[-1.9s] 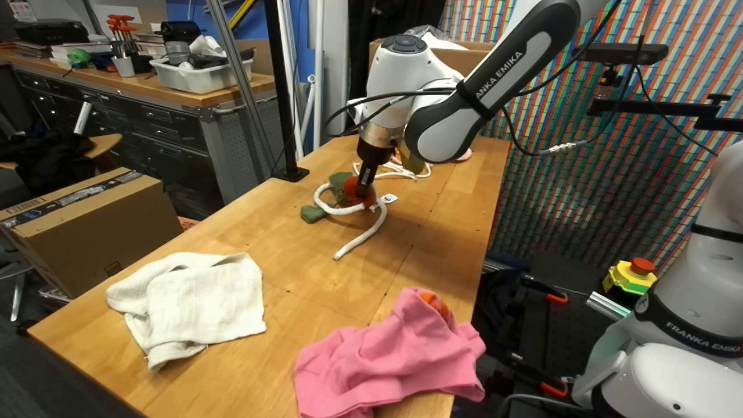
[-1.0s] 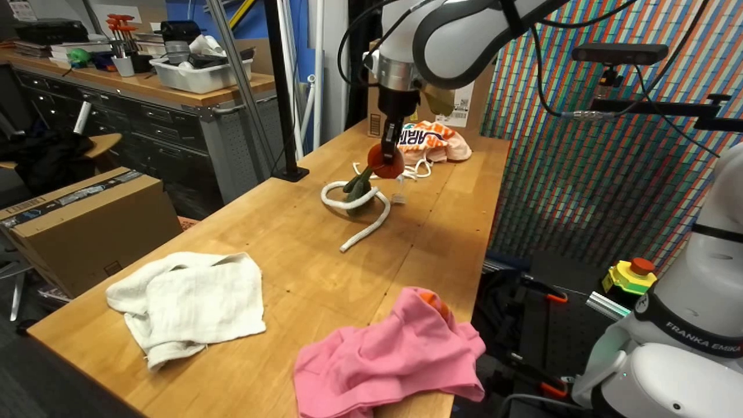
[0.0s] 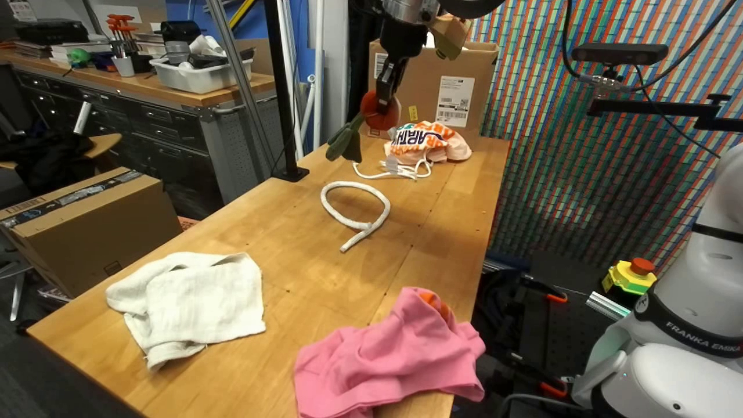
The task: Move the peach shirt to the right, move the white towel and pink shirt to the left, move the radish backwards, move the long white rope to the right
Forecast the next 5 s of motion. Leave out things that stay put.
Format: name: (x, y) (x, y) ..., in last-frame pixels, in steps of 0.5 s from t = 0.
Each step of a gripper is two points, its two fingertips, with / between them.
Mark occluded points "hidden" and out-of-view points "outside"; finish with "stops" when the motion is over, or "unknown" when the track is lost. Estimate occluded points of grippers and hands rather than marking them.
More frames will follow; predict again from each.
red plush radish with green leaves: (367, 122) (335, 124) (290, 154) (252, 179) (238, 186) (251, 196) (260, 203) stops
gripper: (384, 107)/(381, 111) (353, 108)/(351, 112) (310, 136)/(308, 141) (270, 163)/(266, 168) (258, 167)/(254, 172) (271, 177)/(268, 181) (287, 180)/(277, 196) (293, 170)/(275, 198) (308, 144)/(289, 169) (350, 130)/(331, 151) (390, 143)/(369, 159)

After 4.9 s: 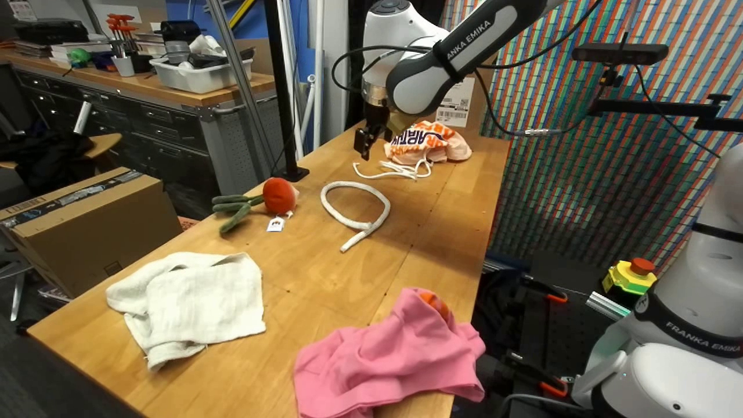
long thin white rope: (397, 170) (397, 170) (397, 170) (397, 170) (396, 169) (394, 168) (391, 164) (387, 160) (381, 154) (360, 137) (365, 120)
gripper: (385, 140)/(365, 158) (410, 155)/(387, 168) (418, 162)/(393, 172) (424, 174)/(398, 181) (423, 177)/(398, 181) (411, 177)/(398, 179) (393, 182)/(391, 183) (372, 165)/(370, 166) (351, 119)/(348, 119) (341, 46)/(338, 45) outside

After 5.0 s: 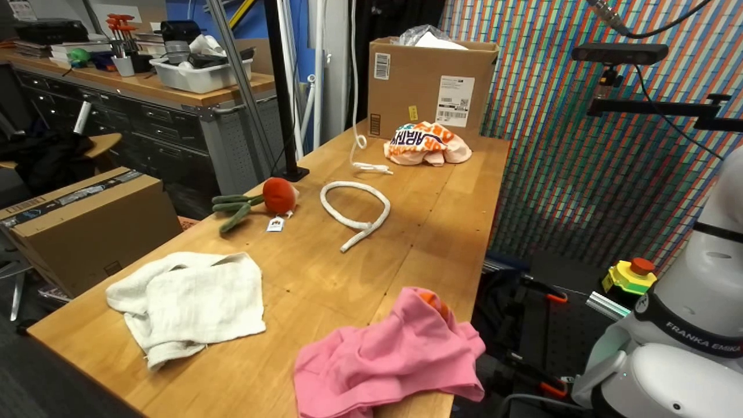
long thin white rope: (365, 120) (365, 124) (376, 128) (373, 126) (362, 121) (356, 123) (356, 137) (356, 147) (356, 156) (357, 165) (358, 167)
gripper: outside outside (388, 20)/(385, 20) (376, 18)/(373, 17) (355, 1)/(352, 1) (356, 5)/(352, 5) (358, 50)/(355, 51) (363, 73)/(360, 73) (355, 72)/(353, 73) (361, 73)/(348, 75) (371, 66)/(345, 68)

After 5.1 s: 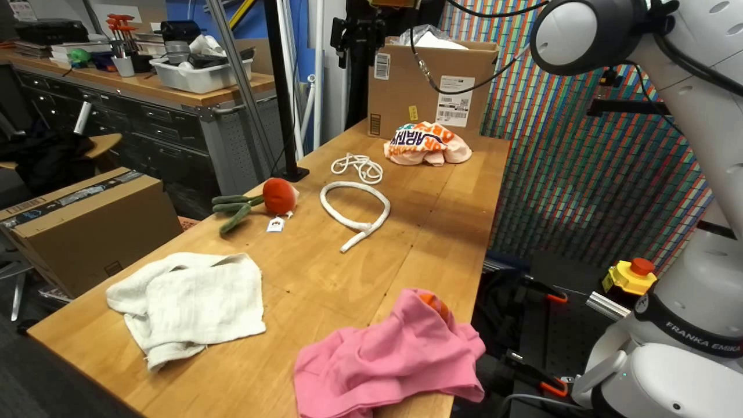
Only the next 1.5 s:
gripper: (370, 65)/(345, 67) (365, 59)/(345, 61) (362, 55)/(348, 57) (353, 55)/(340, 57)

